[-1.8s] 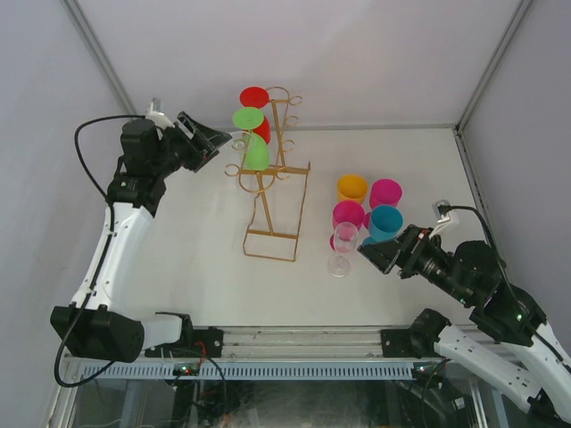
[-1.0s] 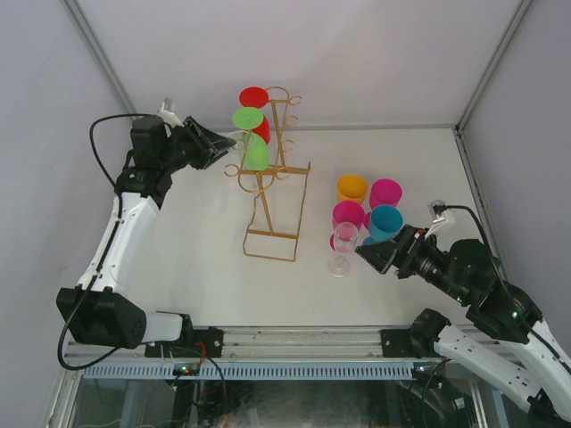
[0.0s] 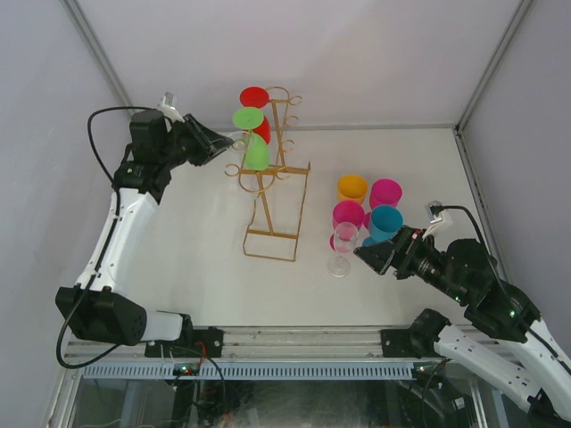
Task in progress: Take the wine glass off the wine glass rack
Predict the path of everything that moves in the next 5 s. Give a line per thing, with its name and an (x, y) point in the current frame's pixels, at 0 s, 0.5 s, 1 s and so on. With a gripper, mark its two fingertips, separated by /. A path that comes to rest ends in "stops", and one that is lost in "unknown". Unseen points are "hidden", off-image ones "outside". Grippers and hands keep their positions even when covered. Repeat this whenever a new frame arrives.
clear wine glass: (244, 169) (240, 165) (237, 162) (235, 160) (234, 161) (233, 162) (233, 162) (231, 160) (223, 155) (192, 153) (193, 206)
robot's left gripper: (228, 144)/(231, 141) (230, 139)/(230, 139) (232, 137)/(232, 137) (231, 135)/(231, 135) (231, 139)/(231, 139) (230, 139)/(230, 139) (227, 138)/(227, 138) (225, 135)/(225, 135) (221, 131)/(221, 131) (185, 132)/(185, 132) (178, 191)/(178, 191)

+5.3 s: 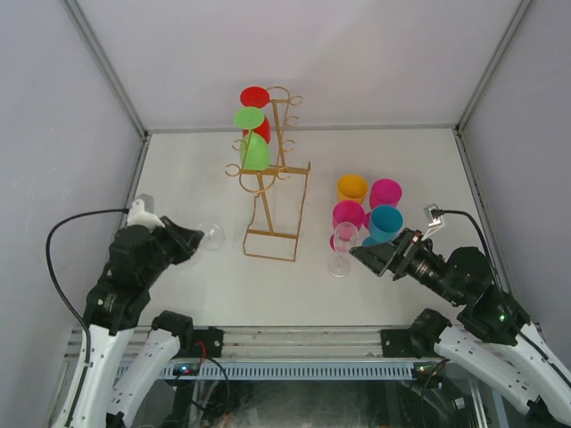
clear wine glass: (197, 245) (241, 276) (271, 279) (283, 272) (288, 272) (290, 271) (291, 269) (294, 265) (294, 264) (293, 269) (286, 272)
robot's left gripper: (201, 232)/(201, 232) (241, 272)/(241, 272) (271, 267)/(271, 267) (279, 264)/(279, 264) (283, 266)/(283, 266) (284, 266)/(284, 266) (283, 269)/(286, 270) (290, 274)/(292, 275) (293, 274)/(293, 274) (289, 294)/(289, 294) (266, 322)/(266, 322)
robot's right gripper: (352, 248)/(364, 248) (346, 247)/(356, 246) (325, 258)/(333, 257) (301, 274)/(308, 272) (299, 271)/(300, 270) (299, 270)/(299, 270) (301, 267)/(302, 267) (305, 263)/(305, 263) (303, 263)/(304, 263) (335, 242)/(341, 237) (337, 237)/(347, 237)

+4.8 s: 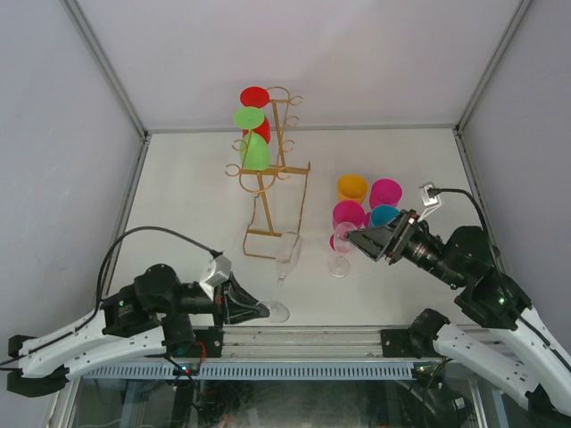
clear wine glass: (284, 269) (291, 279) (298, 289) (303, 294) (308, 298) stops
robot's left gripper: (270, 312)/(270, 312) (264, 333)/(264, 333) (263, 338)/(263, 338) (260, 340)/(260, 340) (257, 346)/(257, 346) (259, 345)/(259, 345) (260, 343)/(260, 343) (260, 342)/(260, 342) (262, 339)/(261, 342) (264, 330)/(258, 346) (264, 319)/(257, 345)
robot's right gripper: (346, 232)/(355, 231) (326, 245)/(336, 245) (325, 241)/(332, 242) (323, 262)/(323, 262) (320, 278)/(319, 277) (320, 277)/(319, 275) (321, 275)/(321, 275) (323, 276)/(322, 275) (325, 277)/(324, 277) (323, 280)/(323, 279) (320, 282)/(320, 281)

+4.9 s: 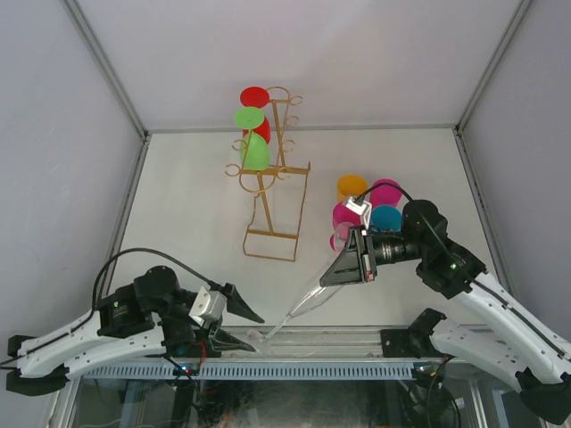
clear wine glass: (310, 299) (323, 291) (339, 284) (369, 281) (386, 261) (382, 256) (378, 254) stops
robot's left gripper: (264, 322)/(256, 347) (254, 280)/(260, 314) (258, 272)/(267, 309) (230, 247)/(254, 260) (222, 258)/(251, 262) (224, 260)/(253, 264) (225, 261)/(254, 266) stops
robot's right gripper: (320, 283)/(320, 282) (326, 274)/(327, 273) (344, 276)/(346, 275) (367, 276)/(369, 275) (391, 257)/(393, 257) (383, 251)/(385, 251) (378, 246)/(380, 246) stops

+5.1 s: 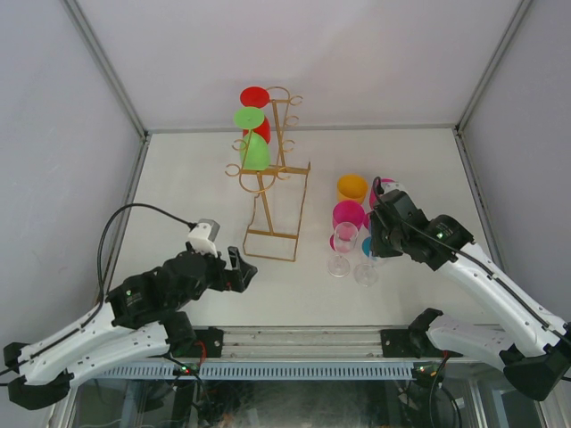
robot's left gripper: (227, 262)/(255, 268) (215, 257)/(243, 260) (197, 248)/(226, 249) (168, 200)/(200, 193) (201, 142)/(222, 127) (223, 120)/(233, 106) (230, 116)/(236, 105) (235, 118)/(239, 112) (238, 119)/(240, 115) (239, 116)/(240, 116) (239, 113)/(239, 113)
robot's right gripper: (374, 246)/(379, 246) (372, 245)/(379, 244) (369, 235)/(380, 234) (379, 230)/(400, 228) (373, 234)/(393, 231) (368, 234)/(389, 232) (363, 234)/(384, 232) stops

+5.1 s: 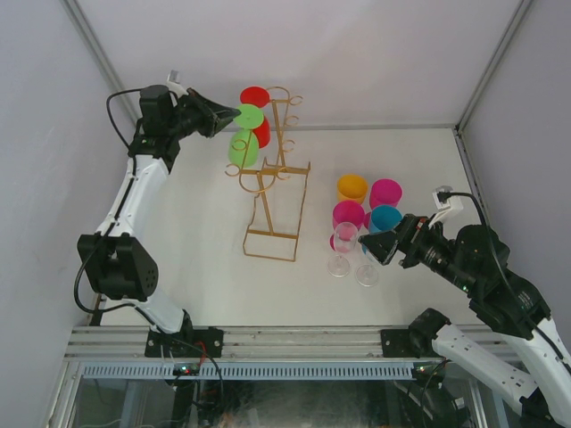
green wine glass: (245, 137) (246, 133) (243, 132) (240, 131) (231, 132) (199, 148) (184, 192) (203, 240) (244, 269) (271, 279) (286, 272)
robot's left gripper: (239, 112)/(239, 112) (238, 107)/(238, 107) (233, 106)/(233, 106) (231, 104)/(231, 104) (226, 109)/(226, 109) (202, 115)/(202, 115) (173, 170)/(173, 170) (201, 228)/(201, 228) (241, 261)/(241, 261) (286, 270)/(286, 270) (287, 265)/(287, 265)
robot's right gripper: (361, 236)/(383, 235) (362, 237)/(385, 235) (363, 238)/(385, 237) (364, 239)/(387, 237) (366, 239)/(389, 238) (368, 240)/(390, 238) (368, 243)/(389, 241) (361, 245)/(377, 246) (350, 245)/(363, 246) (325, 261)/(335, 260) (303, 273)/(310, 271)

